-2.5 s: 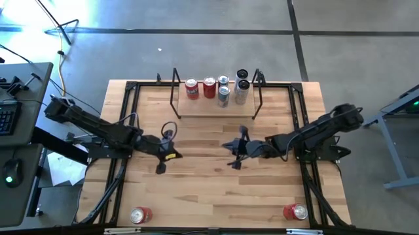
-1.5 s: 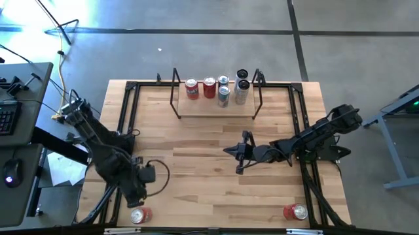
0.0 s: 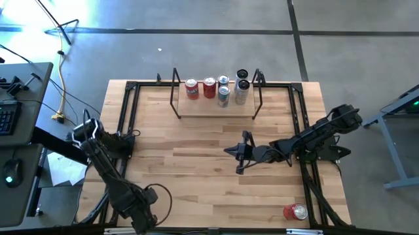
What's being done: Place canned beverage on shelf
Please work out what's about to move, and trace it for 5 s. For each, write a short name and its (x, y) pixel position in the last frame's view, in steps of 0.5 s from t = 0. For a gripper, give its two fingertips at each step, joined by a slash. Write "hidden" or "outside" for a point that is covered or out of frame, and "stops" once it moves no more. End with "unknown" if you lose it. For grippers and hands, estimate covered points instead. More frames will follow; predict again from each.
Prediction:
red soda can with grey label: hidden hidden hidden (143, 217) (142, 215) (141, 214) hidden hidden hidden hidden (190, 142)
robot's left gripper: (132, 205)/(139, 219) (134, 208)/(140, 222) (133, 204)/(138, 219) (134, 204)/(140, 218) (136, 204)/(141, 218) (137, 203)/(141, 218) (144, 195)/(145, 207) (164, 165)/(162, 176) (183, 135)/(182, 146) (185, 129)/(185, 139) (185, 130)/(185, 142)

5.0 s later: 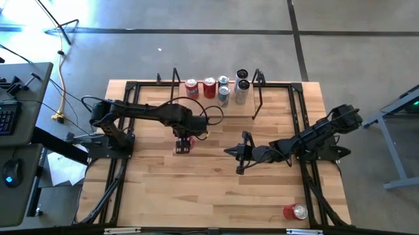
robot's left gripper: (185, 130)/(185, 142) (187, 130)/(188, 143) (183, 128)/(185, 142) (191, 128)/(193, 145) (183, 144)/(184, 161) stops
robot's right gripper: (224, 151)/(224, 151) (224, 151)/(224, 151) (224, 152)/(224, 152) (225, 162)/(225, 162) (253, 186)/(253, 186) (284, 197)/(286, 195) (293, 215)/(304, 207) (298, 216)/(310, 209) (297, 215)/(309, 207) (299, 217)/(311, 209) (296, 216)/(307, 209)

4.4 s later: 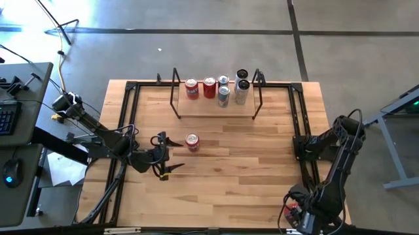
red cola can: (295, 212) (295, 212) (295, 212) (295, 212) (293, 211) (292, 210) (290, 210) hidden (225, 150) (218, 127) (210, 102)
robot's left gripper: (184, 146)/(185, 164) (184, 146)/(185, 163) (184, 146)/(185, 164) (183, 146)/(185, 163) (183, 146)/(185, 163) (183, 146)/(185, 163) (182, 146)/(184, 163) (176, 151)/(177, 167) (173, 156)/(174, 172) stops
robot's right gripper: (299, 216)/(311, 208) (295, 216)/(307, 209) (295, 217)/(307, 209) (296, 215)/(308, 208) (295, 215)/(307, 208) (293, 215)/(305, 208) (290, 213)/(300, 206) (267, 196)/(274, 187) (232, 160)/(236, 151) (209, 120)/(214, 112) (211, 101)/(215, 93)

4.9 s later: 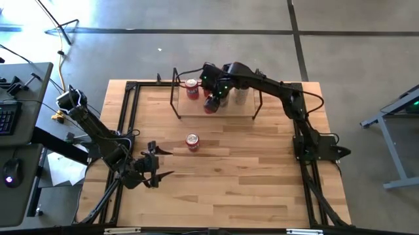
robot's left gripper: (173, 155)/(174, 171) (174, 152)/(176, 169) (174, 152)/(176, 169) (174, 155)/(176, 171) (174, 153)/(176, 168) (177, 153)/(178, 161) (184, 153)/(185, 156) (186, 140)/(191, 151) (187, 140)/(192, 151) (187, 138)/(192, 150) (187, 134)/(194, 146)
robot's right gripper: (211, 103)/(215, 95) (210, 99)/(214, 91) (206, 100)/(210, 91) (205, 97)/(209, 87) (211, 106)/(212, 104) (215, 133)/(215, 133) (226, 147)/(226, 147) stops

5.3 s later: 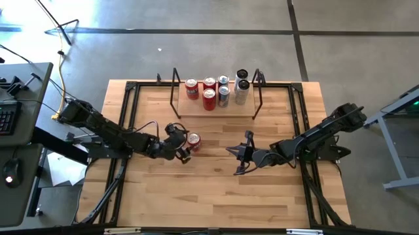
red soda can with grey label: (194, 142) (194, 141) (194, 138) (193, 128) (192, 113) (191, 101) stops
robot's left gripper: (190, 131)/(197, 144) (192, 131)/(198, 143) (196, 131)/(200, 140) (194, 118)/(197, 128) (188, 94)/(191, 103) (193, 91)/(196, 100) (191, 88)/(195, 96) (191, 87)/(195, 97) (190, 86)/(195, 96) (181, 83)/(185, 89) (181, 85)/(181, 86)

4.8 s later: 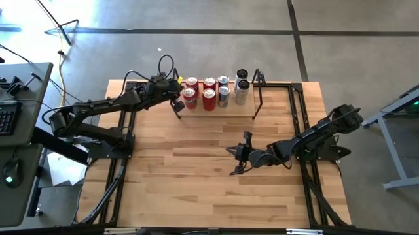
robot's left gripper: (184, 87)/(184, 87) (183, 87)/(183, 87) (186, 87)/(186, 87) (187, 85)/(187, 85) (189, 90)/(189, 90) (185, 106)/(185, 106) (182, 116)/(182, 116) (180, 127)/(180, 127) (173, 129)/(173, 129) (170, 130)/(170, 130) (166, 129)/(166, 129)
robot's right gripper: (225, 148)/(225, 148) (225, 149)/(225, 148) (225, 149)/(225, 149) (225, 149)/(225, 149) (222, 146)/(222, 146) (224, 141)/(224, 141) (242, 134)/(242, 134) (256, 129)/(256, 129) (260, 128)/(260, 128) (264, 123)/(264, 123) (265, 120)/(265, 120)

